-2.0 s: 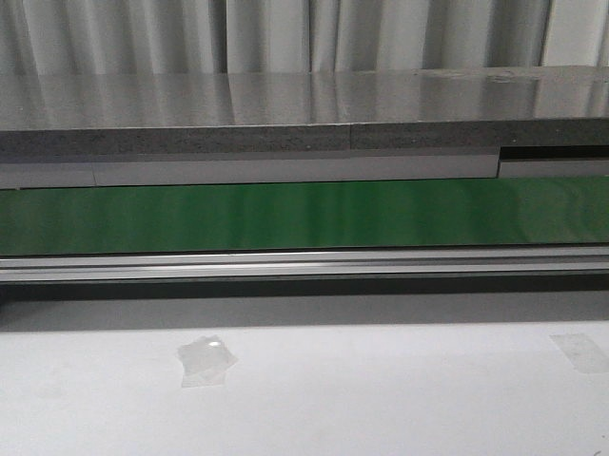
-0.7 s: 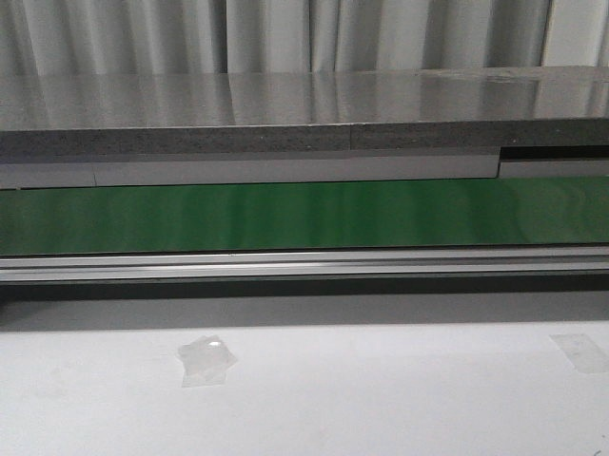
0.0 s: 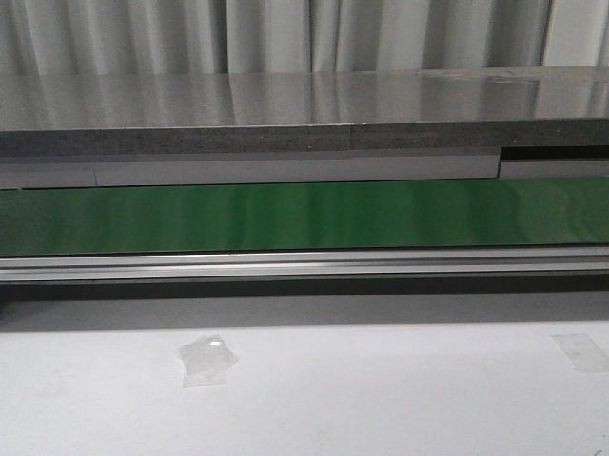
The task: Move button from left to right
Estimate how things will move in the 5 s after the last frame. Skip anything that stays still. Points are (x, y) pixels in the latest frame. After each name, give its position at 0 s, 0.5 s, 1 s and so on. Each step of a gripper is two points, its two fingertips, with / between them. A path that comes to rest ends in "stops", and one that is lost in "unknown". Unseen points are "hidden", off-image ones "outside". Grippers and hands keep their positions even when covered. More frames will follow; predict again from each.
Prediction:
black push button with yellow cap: hidden hidden hidden hidden (10, 197) (29, 204) (60, 205) (96, 204) (134, 203) (172, 202) (210, 202)

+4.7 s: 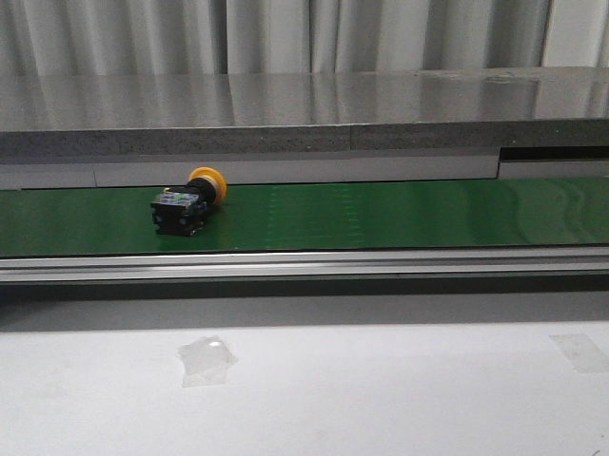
black push button with yellow cap: (188, 202) (225, 201) (262, 200) (303, 198) (345, 198) (386, 197) (426, 196) (468, 195) (493, 196) hidden hidden
robot's right gripper: outside outside outside outside outside outside (495, 77)/(555, 89) (456, 137)/(510, 146) (465, 189)/(507, 192) (513, 146)/(551, 146) outside

